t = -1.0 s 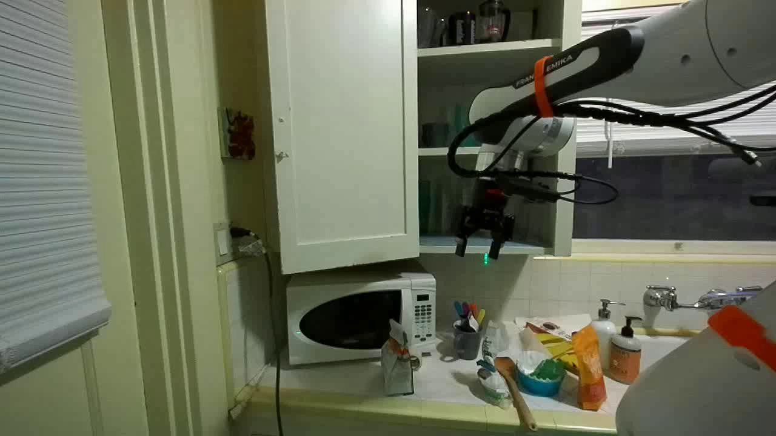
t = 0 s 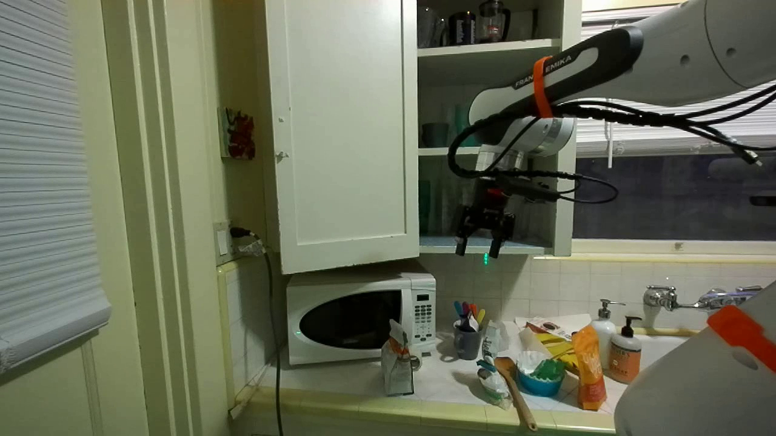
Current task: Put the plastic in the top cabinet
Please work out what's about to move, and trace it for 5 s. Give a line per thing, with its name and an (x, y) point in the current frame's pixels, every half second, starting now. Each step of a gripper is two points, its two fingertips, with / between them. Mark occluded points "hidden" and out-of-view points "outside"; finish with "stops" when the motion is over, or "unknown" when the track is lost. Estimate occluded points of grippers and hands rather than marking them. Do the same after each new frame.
gripper: (493, 257)/(463, 256) (504, 274)/(474, 277) (517, 303)/(487, 307) (520, 306)/(489, 309) (507, 339)/(476, 348) (524, 357)/(492, 366) (526, 382)/(493, 391) (517, 349)/(486, 359) (513, 357)/(483, 369) (503, 374)/(475, 387) (502, 386)/(480, 394)

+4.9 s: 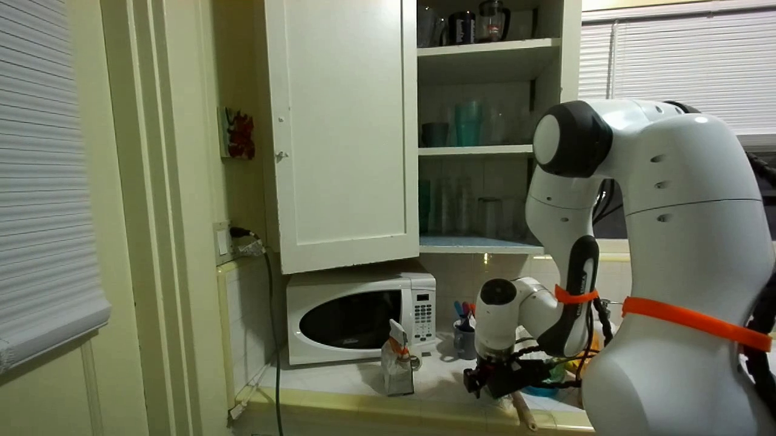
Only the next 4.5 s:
white and teal plastic packet: (493, 384) (496, 384) (491, 367) (499, 318) (507, 270) (507, 233) (494, 219) (481, 204) (462, 202) (453, 218)
gripper: (503, 384)/(477, 394) (503, 387)/(493, 391) (492, 367)/(489, 368) (495, 325)/(491, 325) (509, 273)/(505, 273) (514, 240)/(510, 240) (509, 217)/(505, 217) (488, 202)/(484, 203) (463, 200)/(460, 201) (461, 204)/(447, 205)

